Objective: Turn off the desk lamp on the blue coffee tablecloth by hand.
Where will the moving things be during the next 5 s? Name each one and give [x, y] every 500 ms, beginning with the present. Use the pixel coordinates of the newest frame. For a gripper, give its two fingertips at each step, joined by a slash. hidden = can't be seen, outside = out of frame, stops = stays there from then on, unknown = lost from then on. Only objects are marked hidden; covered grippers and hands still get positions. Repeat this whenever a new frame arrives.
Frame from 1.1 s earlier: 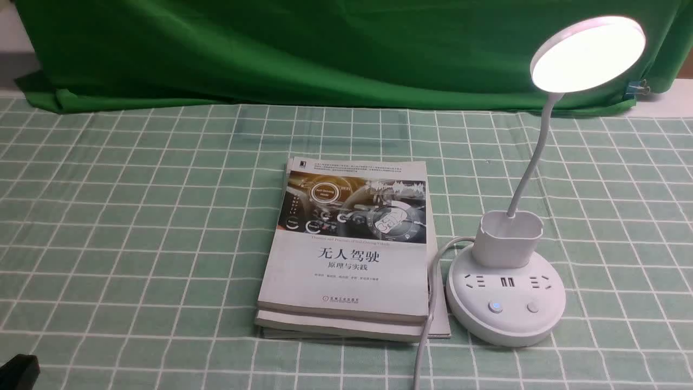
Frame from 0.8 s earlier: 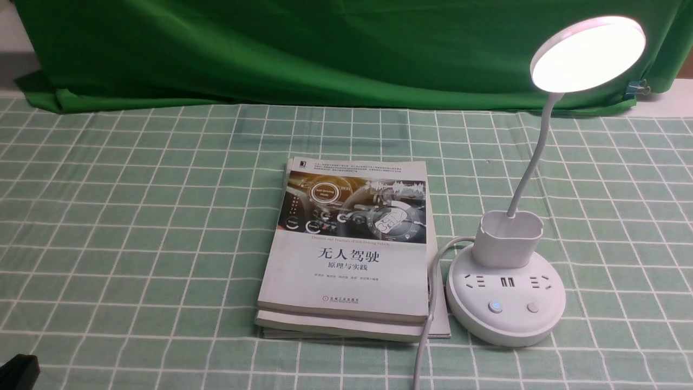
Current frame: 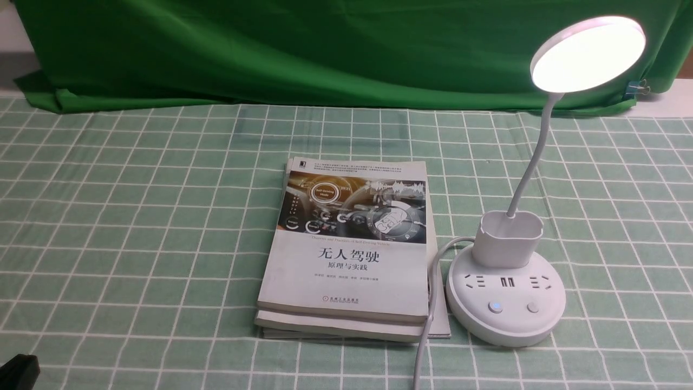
robot's right gripper: outside outside [691, 323]/outside [596, 317]/[599, 317] [548, 305]/[551, 304] [536, 295]/[539, 294] [530, 301]/[533, 300] [535, 286]/[538, 285] [530, 303]/[533, 302] [552, 274]/[555, 273] [625, 325]/[630, 325]

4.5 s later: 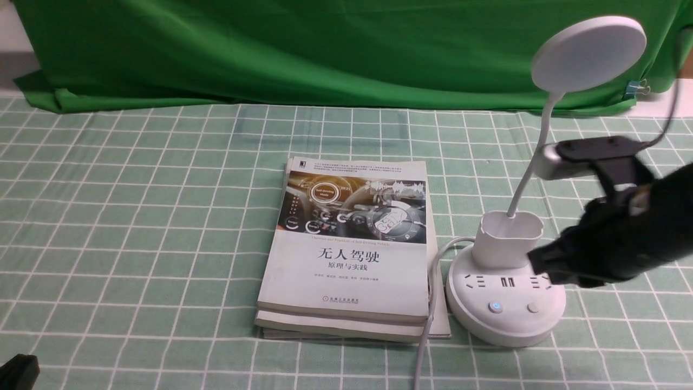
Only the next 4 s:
robot's right gripper: [557, 273]/[560, 272] [630, 329]/[635, 328] [666, 319]/[672, 318] outside outside outside outside outside outside

